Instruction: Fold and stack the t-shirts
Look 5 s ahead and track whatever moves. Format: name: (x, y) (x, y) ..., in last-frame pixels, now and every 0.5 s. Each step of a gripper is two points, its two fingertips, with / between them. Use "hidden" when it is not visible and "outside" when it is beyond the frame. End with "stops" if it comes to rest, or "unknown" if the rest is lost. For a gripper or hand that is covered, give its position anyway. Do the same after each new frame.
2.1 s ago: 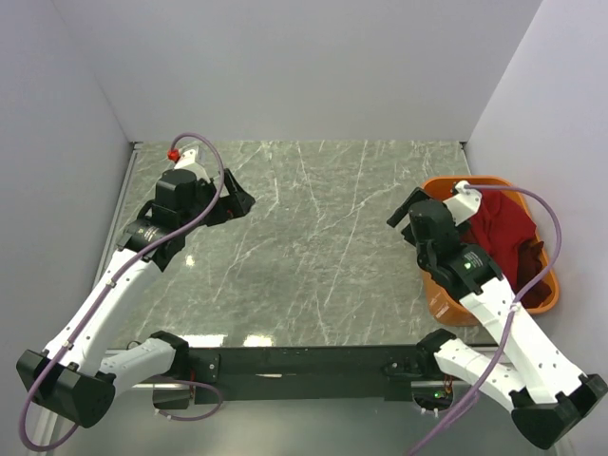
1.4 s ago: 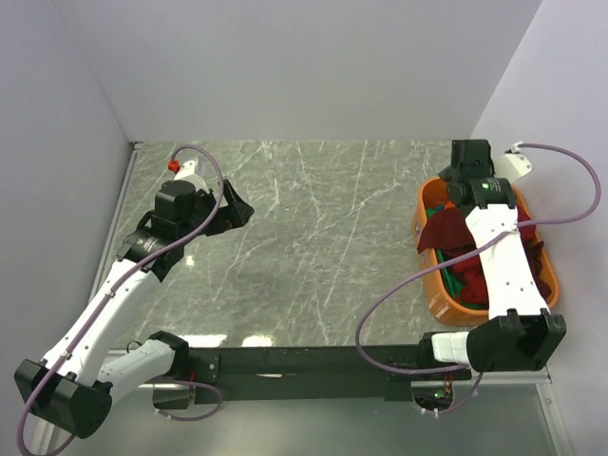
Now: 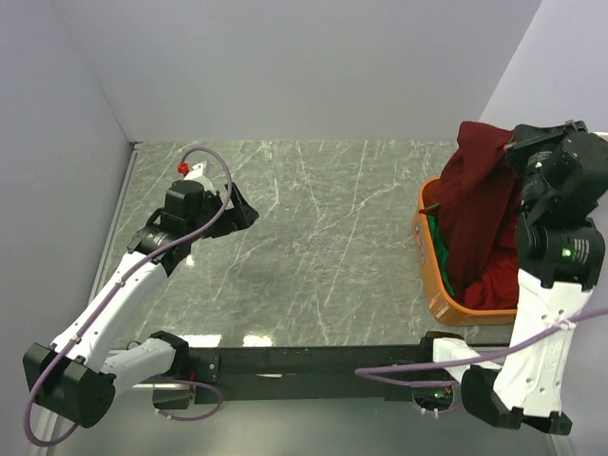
dark red t-shirt: (481, 203) (503, 169) (492, 157) (329, 133) (289, 146) (292, 210) (293, 225) (293, 225) (293, 224) (287, 218) (283, 222)
robot's left gripper: (228, 221)/(257, 214) (232, 214)/(260, 206) (231, 206)/(259, 197) (177, 194)/(202, 173) (175, 201)/(198, 178) (202, 237)/(219, 218) (242, 241)/(250, 234) (261, 252)/(273, 246) (275, 250)/(275, 250) (254, 245)/(254, 245) (201, 216)/(201, 216)
robot's right gripper: (523, 127)/(523, 127) (597, 57)/(597, 57) outside (289, 6)/(289, 6) (358, 106)/(359, 107) (340, 213)/(362, 221) (319, 237)/(343, 239) (288, 267)/(309, 264) (285, 281)/(301, 278) (312, 262)/(312, 262) (377, 183)/(377, 183)

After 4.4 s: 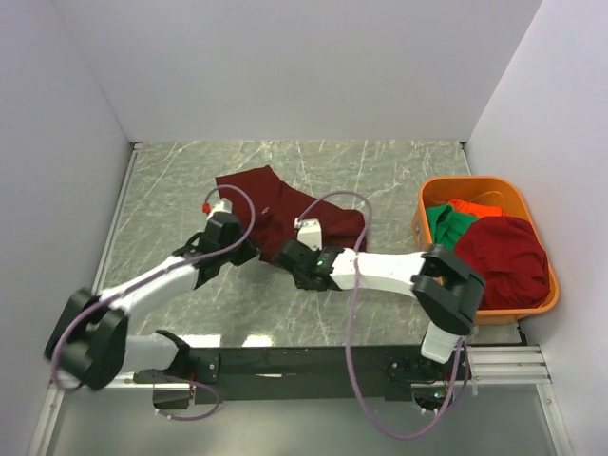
dark red t-shirt: (288, 218) (282, 222) (287, 219) (291, 217) (291, 219) (291, 219) (291, 219) (288, 208) (269, 201) (263, 206) (260, 209)
robot's left gripper: (261, 248)/(261, 248) (208, 222)/(208, 222) (180, 206)/(180, 206) (206, 225)/(212, 220) (217, 257)/(231, 242) (223, 246)/(233, 236) (226, 250)/(234, 240) (212, 239)/(212, 239) (165, 226)/(165, 226) (146, 210)/(146, 210) (154, 211)/(154, 211)
robot's right gripper: (307, 273)/(307, 273) (367, 194)/(367, 194) (387, 164)/(387, 164) (378, 143)/(378, 143) (374, 155)/(374, 155) (373, 154)/(373, 154) (373, 155)/(373, 155) (375, 150)/(375, 150) (383, 137)/(383, 137) (389, 124)/(399, 130) (354, 191)/(371, 195)

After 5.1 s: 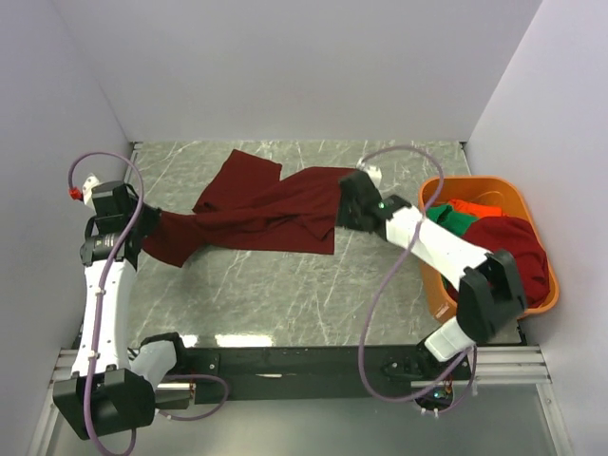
dark red t-shirt: (260, 209) (260, 210) (260, 210) (260, 210) (260, 212) (254, 201) (255, 212) (248, 174) (243, 108) (260, 173) (257, 213)
robot's left gripper: (156, 210)/(156, 210) (160, 212)/(160, 212) (161, 211)/(161, 211) (162, 212)/(162, 212) (160, 212)/(160, 212) (126, 173)/(126, 173) (68, 135)/(68, 135) (128, 42)/(128, 42) outside (170, 194)/(170, 194) (162, 252)/(162, 252)
robot's right gripper: (342, 220)/(356, 222) (328, 246)/(340, 247) (323, 250)/(337, 250) (322, 247)/(333, 248) (334, 242)/(334, 242) (385, 190)/(385, 190) (446, 157)/(446, 157) (383, 98)/(383, 98) (397, 37)/(397, 37) (365, 202)/(365, 202) (362, 266)/(362, 266)

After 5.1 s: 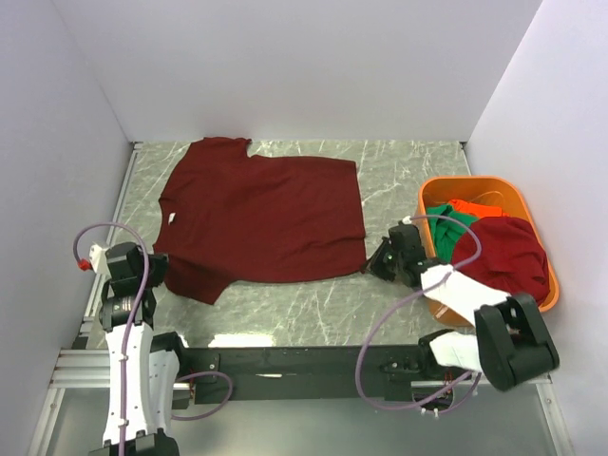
dark red t-shirt: (257, 217) (260, 220) (260, 217) (260, 211) (260, 208) stops
robot's left gripper: (163, 256)/(163, 256) (161, 267)/(161, 267) (169, 253)/(169, 253) (171, 229)/(171, 229) (173, 224)/(173, 224) (172, 218)/(172, 217) (174, 216)/(174, 216) (174, 215)/(175, 215) (176, 213)/(176, 211) (173, 211)/(180, 195) (178, 241)/(185, 227)
robot's right gripper: (363, 267)/(363, 267) (374, 264)/(374, 264) (367, 239)/(367, 239) (361, 234)/(361, 234) (364, 228)/(364, 228) (366, 228)/(366, 228) (367, 230)/(367, 230) (366, 229)/(366, 229) (367, 227)/(367, 227) (361, 211)/(374, 219) (340, 231)/(352, 234)

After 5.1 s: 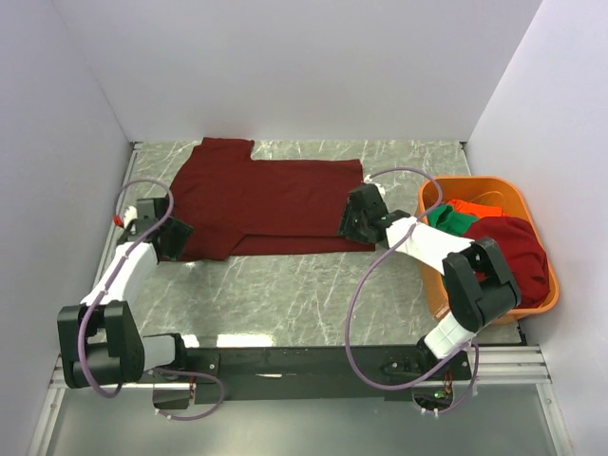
robot's left gripper: (182, 248)/(189, 233) (185, 260)/(193, 243) (167, 249)/(174, 232) (160, 243)/(168, 226) (161, 242)/(168, 226) (163, 240)/(170, 224) (167, 240)/(173, 225) (171, 242)/(179, 224) (172, 232)/(180, 214) (185, 238)/(192, 222) (193, 243)/(198, 232)
robot's right gripper: (338, 232)/(350, 235) (285, 238)/(299, 240) (233, 252)/(245, 255) (219, 255)/(228, 261) (216, 256)/(223, 261) (219, 258)/(226, 263) (222, 251)/(222, 251) (227, 218)/(227, 218) (232, 202)/(232, 202) (238, 194)/(245, 202) (250, 192)/(257, 199)

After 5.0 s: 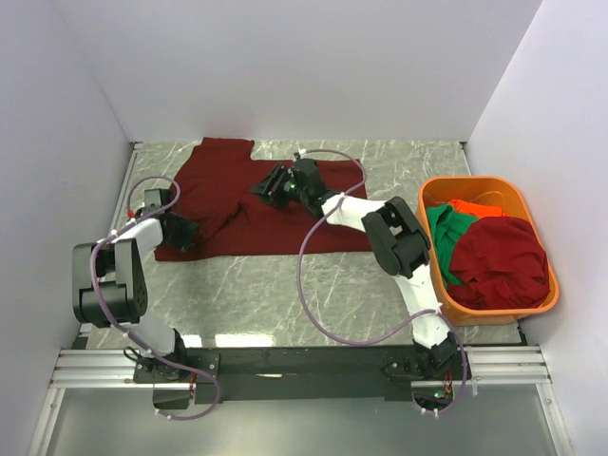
robot's left gripper: (193, 242)/(198, 233) (195, 224)/(195, 224) (196, 205)/(196, 205) (197, 194)/(197, 194) (197, 186)/(197, 186) (189, 183)/(193, 169) (199, 191)/(204, 185) (212, 213)/(214, 211) (215, 207)/(218, 205) (223, 188)/(231, 182) (195, 212)/(207, 196)
robot's right gripper: (250, 191)/(258, 198) (258, 191)/(266, 198) (266, 199)/(276, 204) (274, 202)/(284, 206) (279, 209)/(289, 212) (281, 211)/(292, 213) (283, 210)/(293, 212) (287, 211)/(298, 212) (288, 211)/(299, 213) (293, 208)/(303, 210) (328, 221)/(341, 225)

